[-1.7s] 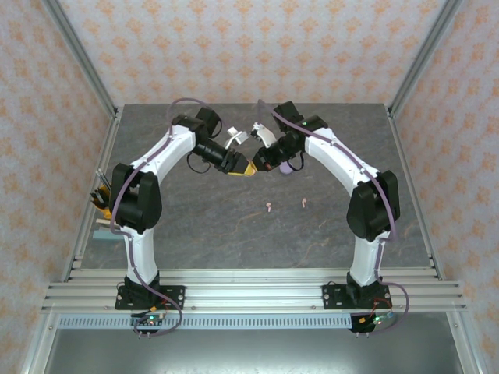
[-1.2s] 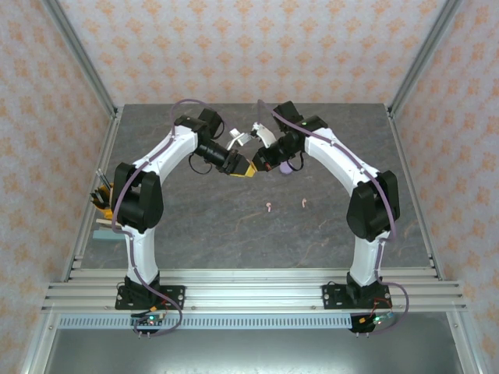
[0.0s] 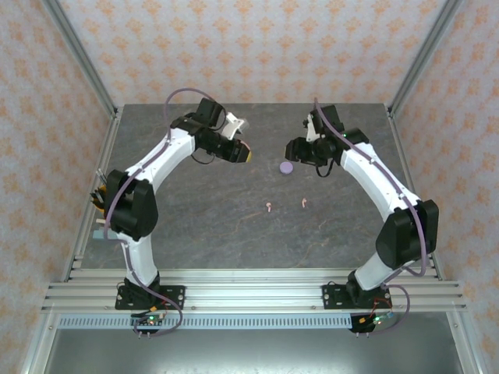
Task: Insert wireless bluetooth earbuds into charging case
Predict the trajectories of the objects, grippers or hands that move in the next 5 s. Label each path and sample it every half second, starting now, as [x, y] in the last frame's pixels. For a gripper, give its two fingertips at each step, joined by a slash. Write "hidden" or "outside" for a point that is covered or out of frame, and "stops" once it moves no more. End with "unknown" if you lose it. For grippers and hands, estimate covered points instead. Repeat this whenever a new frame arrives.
pink round charging case: [244, 148] [237, 150] [234, 148] [235, 147] [235, 149] [235, 149] [234, 148] [234, 147] [233, 146] stops
left gripper: [246, 148]/[249, 159] [233, 147]/[243, 155] [229, 145]/[243, 152] [229, 145]/[245, 152] [230, 146]/[245, 154] [230, 147]/[245, 155] [229, 145]/[244, 153] [228, 145]/[244, 153] [228, 144]/[243, 151] [228, 142]/[244, 149] [228, 140]/[244, 147]
right gripper: [286, 151]/[287, 155] [283, 165]/[284, 168] [276, 180]/[279, 183] [270, 191]/[277, 193] [266, 197]/[277, 200] [263, 203]/[276, 205] [262, 204]/[274, 206] [263, 205]/[273, 206] stops

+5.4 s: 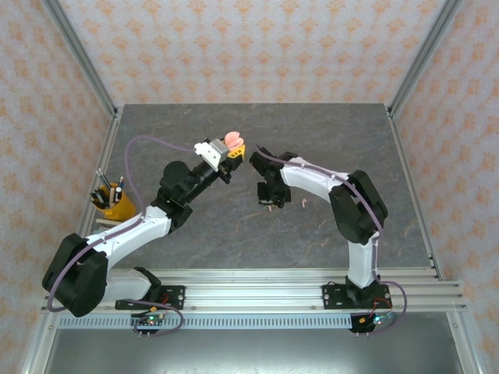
pink earbud: [270, 207] [278, 213] [294, 228] [300, 232] stops
right gripper: [267, 204]/[273, 205] [270, 204]/[277, 205] [276, 209]/[284, 209] [292, 225]/[302, 226] [296, 230]/[304, 231] [295, 233]/[302, 235] [296, 235]/[302, 235] [296, 234]/[301, 235] [296, 234]/[301, 235] [296, 233]/[301, 234] [294, 221]/[298, 222]

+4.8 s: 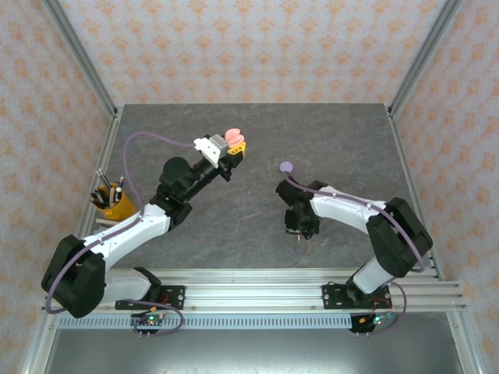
pink round charging case: [234, 138] [234, 137] [233, 136] [233, 135] [246, 127] [260, 119] [265, 116] stops
left gripper: [228, 136]/[245, 142] [228, 135]/[245, 141] [227, 134]/[244, 140] [227, 132]/[244, 139] [240, 125]/[257, 132] [253, 117]/[269, 126] [258, 114]/[275, 123] stops
right gripper: [296, 233]/[301, 234] [291, 203]/[295, 205] [286, 173]/[288, 176] [281, 143]/[282, 146] [277, 127]/[277, 131] [272, 111]/[273, 116] [268, 106]/[269, 111] [266, 108]/[267, 112] [264, 110]/[265, 114] [263, 112]/[264, 116] [263, 115]/[264, 118]

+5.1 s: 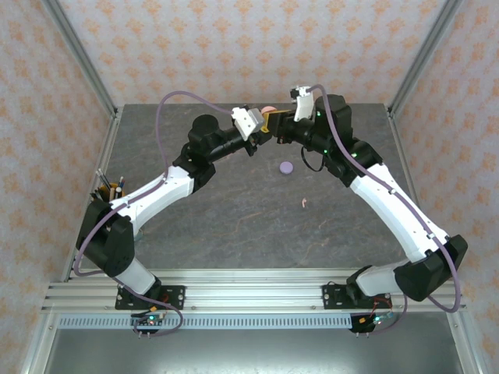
pink round charging case: [267, 115] [265, 118] [262, 123] [253, 133] [242, 140] [238, 143] [235, 146] [236, 146] [237, 143] [241, 136] [250, 124]
pink earbud: hidden hidden hidden [256, 135] [245, 142] [241, 145] [238, 148] [239, 149] [240, 146] [244, 139] [254, 126]
pink earbud: [304, 203] [304, 203] [304, 203] [304, 203] [304, 203] [304, 203] [304, 203] [297, 199] [291, 178] [287, 138] [283, 106]
left gripper: [260, 113]/[276, 122] [257, 115]/[274, 124] [254, 121]/[271, 129] [246, 131]/[263, 139] [235, 138]/[252, 145] [231, 140]/[248, 149] [228, 143]/[245, 152] [229, 144]/[246, 152] [230, 141]/[247, 149] [234, 135]/[251, 142] [243, 122]/[261, 129]
right gripper: [263, 115]/[264, 118] [260, 116]/[262, 119] [274, 118]/[275, 122] [298, 147]/[300, 151] [300, 188]/[305, 191] [300, 194]/[306, 196] [300, 199]/[306, 201] [295, 196]/[300, 198] [289, 173]/[293, 176] [286, 133]/[287, 136] [282, 101]/[283, 104]

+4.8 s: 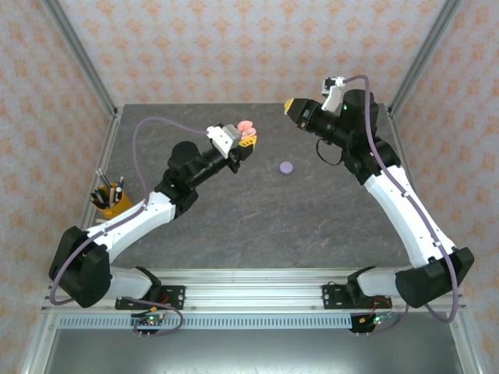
pink round charging case: [246, 130] [257, 114] [261, 111] [262, 112] [262, 113] [262, 114] [263, 115] [263, 115] [263, 126] [265, 135] [268, 141]
pink earbud: [249, 132] [260, 116] [265, 115] [266, 115] [266, 116] [266, 117] [266, 118] [267, 118] [267, 128] [270, 136] [272, 141]
pink earbud: [285, 110] [278, 101] [271, 106] [265, 111] [264, 113] [262, 116] [261, 118] [260, 118] [260, 129] [262, 137] [264, 142]
left gripper: [239, 129]/[257, 136] [249, 112]/[267, 119] [253, 110]/[271, 118] [253, 111]/[272, 120] [253, 111]/[273, 121] [254, 112]/[273, 122] [254, 113]/[273, 124] [254, 113]/[273, 123] [255, 125]/[273, 133] [257, 134]/[274, 141] [261, 139]/[277, 147]
right gripper: [285, 104]/[285, 108] [278, 96]/[279, 99] [270, 100]/[271, 103] [265, 106]/[266, 109] [264, 107]/[265, 110] [266, 108]/[265, 112] [267, 108]/[266, 114] [271, 108]/[270, 112] [279, 99]/[279, 104] [273, 109]/[273, 114] [268, 125]/[268, 129]

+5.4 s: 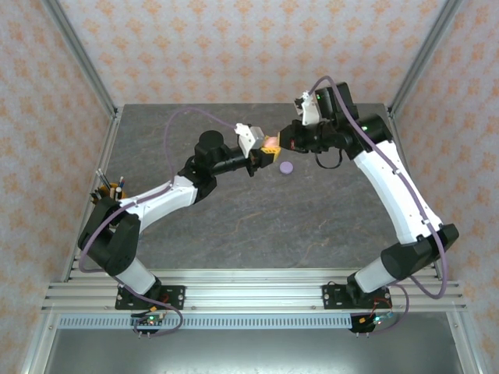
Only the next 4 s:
pink round charging case: [271, 143] [270, 147] [271, 167] hidden hidden [267, 182] stops
left gripper: [265, 139]/[280, 148] [264, 145]/[277, 152] [269, 166]/[276, 175] [262, 173]/[270, 179] [245, 157]/[248, 165] [208, 150]/[221, 156] [142, 157]/[186, 157] [142, 165]/[184, 164] [141, 173]/[181, 171]
right gripper: [278, 137]/[278, 142] [303, 148]/[304, 152] [307, 160]/[309, 163] [308, 158]/[311, 162] [309, 149]/[318, 155] [319, 147]/[341, 158] [343, 156]/[388, 175] [342, 162]/[384, 178] [340, 168]/[380, 182]

